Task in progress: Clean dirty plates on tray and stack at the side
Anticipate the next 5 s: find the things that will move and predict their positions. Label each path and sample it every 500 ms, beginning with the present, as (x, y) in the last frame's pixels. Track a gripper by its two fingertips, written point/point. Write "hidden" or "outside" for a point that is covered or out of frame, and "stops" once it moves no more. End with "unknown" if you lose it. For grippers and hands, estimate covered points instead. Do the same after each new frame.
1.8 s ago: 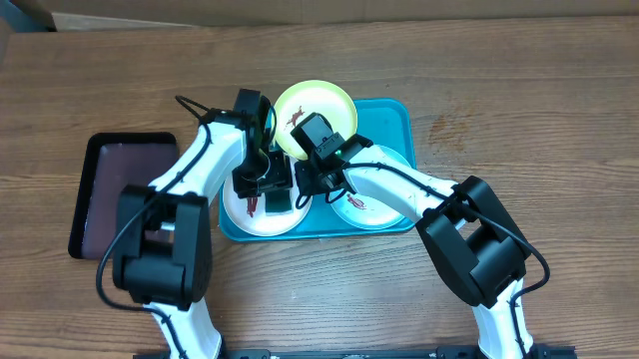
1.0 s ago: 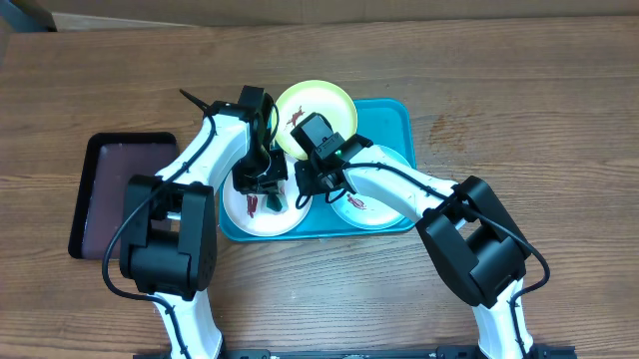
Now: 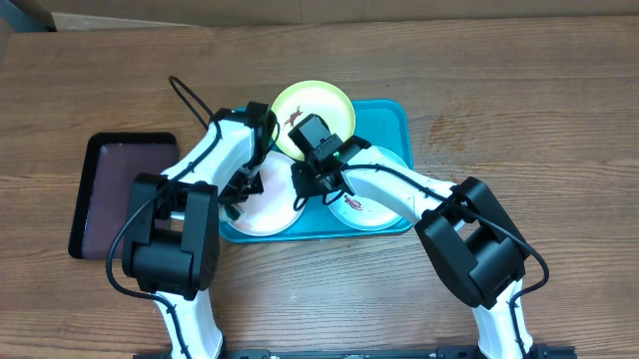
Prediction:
pale pink plate: (263, 193) (264, 191) (263, 192) (263, 194) (264, 194) (264, 194) (261, 195) (266, 192) (265, 157) (263, 120) (270, 118)
green sponge: (231, 210) (275, 182) (272, 182) (241, 190) (247, 189) (268, 203) (234, 219) (194, 182) (157, 182) (128, 195) (134, 201)
robot's left gripper: (221, 202)/(221, 202) (273, 171)/(273, 171) (273, 171)/(273, 171) (225, 187)/(225, 187) (246, 170)/(247, 170) (269, 200)/(269, 200) (220, 214)/(220, 214) (187, 164)/(188, 164) (117, 184)/(117, 184) (116, 189)/(116, 189) (122, 195)/(122, 195)
robot's right gripper: (307, 183)/(309, 183) (309, 183)/(311, 182) (309, 183)/(311, 182) (307, 182)/(308, 182) (309, 182)/(309, 182) (309, 182)/(309, 182) (306, 184)/(306, 184) (312, 183)/(312, 183) (313, 134)/(313, 134) (295, 112)/(295, 112) (295, 103)/(295, 103)

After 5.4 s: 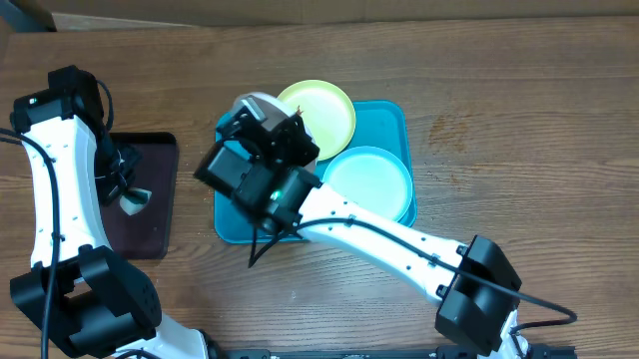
pale pink plate: (274, 134) (348, 133) (422, 133) (465, 137) (465, 144) stops
yellow plate: (313, 121) (313, 121) (313, 121) (313, 121) (313, 121) (312, 121) (311, 121) (299, 132) (285, 146) (270, 161) (266, 173)
green sponge: (135, 200) (135, 200) (135, 200) (135, 199) (135, 198) (135, 198) (135, 198) (135, 197) (135, 197) (135, 197) (167, 181)
robot's left gripper: (122, 194)/(123, 194) (123, 194)/(123, 194) (123, 192)/(123, 192) (123, 192)/(123, 192) (123, 192)/(123, 192) (123, 192)/(123, 191) (123, 191)/(123, 191) (123, 191)/(123, 191) (123, 191)/(123, 190) (123, 190)/(123, 190) (129, 182)/(130, 182)
robot's right gripper: (303, 121)/(303, 121) (355, 104)/(355, 104) (506, 128)/(506, 128) (492, 148)/(511, 161) (390, 113)/(427, 122) (339, 106)/(374, 114) (338, 121)/(358, 126) (330, 133)/(348, 137) (333, 134)/(333, 134) (308, 158)/(314, 158) (304, 169)/(310, 168)

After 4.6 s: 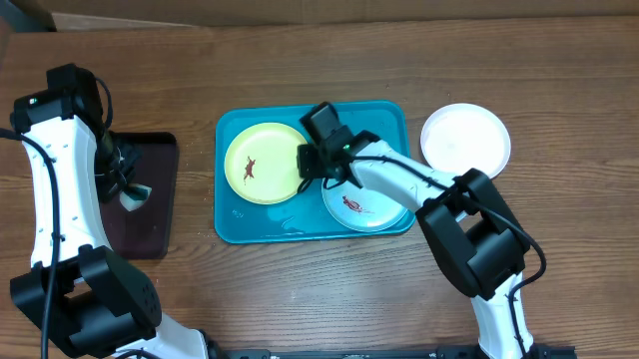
yellow plate: (268, 164) (265, 175) (263, 180) (263, 176) (261, 176) (258, 178) (256, 179) (258, 176) (260, 174) (264, 161) (268, 145)
green sponge: (135, 196) (175, 178) (218, 166) (259, 167) (267, 175) (242, 189) (231, 194) (241, 186) (251, 178) (218, 173) (174, 168)
robot's left gripper: (122, 190)/(123, 189) (138, 175)/(138, 174) (221, 154)/(221, 154) (252, 154)/(253, 154) (275, 170)/(275, 170) (226, 185)/(226, 185) (203, 174)/(203, 174) (256, 148)/(256, 148) (258, 166)/(258, 166) (195, 180)/(195, 180) (169, 140)/(169, 140)
robot's right gripper: (301, 164)/(314, 163) (307, 169)/(308, 169) (308, 171)/(308, 171) (308, 170)/(308, 170) (308, 170)/(308, 170) (304, 172)/(304, 172) (303, 172)/(303, 172) (306, 169)/(306, 169) (306, 168)/(306, 168) (303, 171)/(303, 171) (310, 145)/(310, 145)

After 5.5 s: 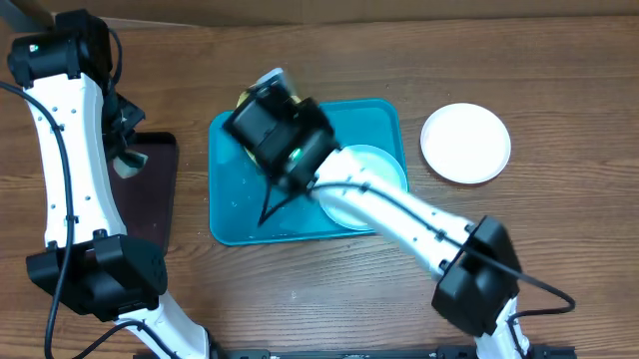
yellow plate: (272, 130) (269, 131) (270, 127) (273, 141) (270, 156) (269, 158) (270, 162) (267, 164) (265, 167) (273, 159) (267, 161)
green sponge: (130, 163) (126, 163) (140, 161) (216, 153) (256, 161) (264, 166) (265, 180) (246, 188) (216, 179) (265, 153) (247, 166)
robot's left gripper: (117, 156)/(117, 155) (107, 161)/(107, 161) (129, 148)/(129, 147) (225, 142)/(226, 142) (255, 149)/(256, 149) (262, 155)/(262, 155) (264, 172)/(264, 172) (241, 183)/(241, 183) (207, 168)/(207, 168) (262, 142)/(262, 142) (260, 162)/(260, 162)
robot's right gripper: (308, 111)/(308, 111) (290, 108)/(290, 108) (321, 109)/(321, 109) (317, 148)/(317, 148) (317, 152)/(317, 152) (316, 158)/(316, 158) (315, 160)/(315, 160) (314, 161)/(314, 161) (311, 163)/(311, 163) (318, 157)/(318, 157) (317, 158)/(317, 158)

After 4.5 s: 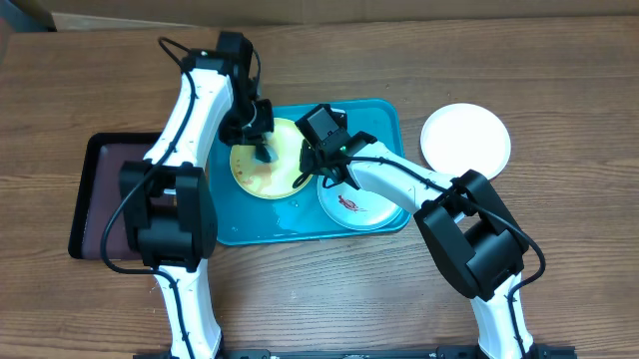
yellow plate: (273, 159) (267, 161) (265, 164) (273, 164) (268, 134) (278, 113) (289, 110) (294, 108) (412, 106) (469, 122) (465, 143)
green sponge: (265, 153) (247, 166) (223, 174) (162, 170) (132, 185) (128, 194) stops
robot's left gripper: (262, 142)/(262, 142) (260, 162)/(260, 162) (214, 169)/(214, 169) (134, 155)/(134, 155) (120, 182)/(121, 182) (114, 189)/(115, 188) stops
robot's right gripper: (318, 157)/(318, 157) (317, 158)/(317, 158) (309, 162)/(309, 162) (317, 157)/(317, 157) (294, 114)/(294, 114) (300, 104)/(300, 104) (332, 93)/(332, 93) (337, 108)/(337, 108) (492, 109)/(492, 109) (518, 149)/(518, 149) (491, 156)/(506, 167)

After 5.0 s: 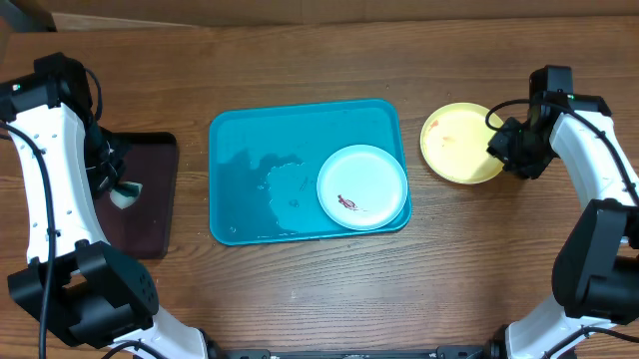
light blue plate: (362, 187) (362, 187) (362, 187) (353, 189) (343, 190) (331, 189) (310, 184) (289, 178) (286, 176) stops
green sponge: (125, 194) (125, 194) (126, 193) (127, 193) (127, 193) (139, 190) (195, 176) (250, 161) (272, 172) stops
robot's left gripper: (112, 188)/(113, 188) (112, 188)/(113, 188) (113, 188)/(113, 188) (113, 188)/(113, 188) (112, 187)/(113, 187) (118, 182)/(118, 181) (174, 155)/(174, 155) (246, 144)/(246, 144) (265, 162)/(266, 162) stops
robot's right gripper: (491, 156)/(506, 167) (411, 159)/(427, 163) (384, 137)/(401, 133) (379, 159)/(395, 154) (381, 185)/(397, 181) (368, 185)/(373, 184) (346, 180)/(346, 180) (328, 183)/(328, 183) (319, 183)/(340, 188) (318, 161)/(338, 154) (328, 169)/(333, 167)

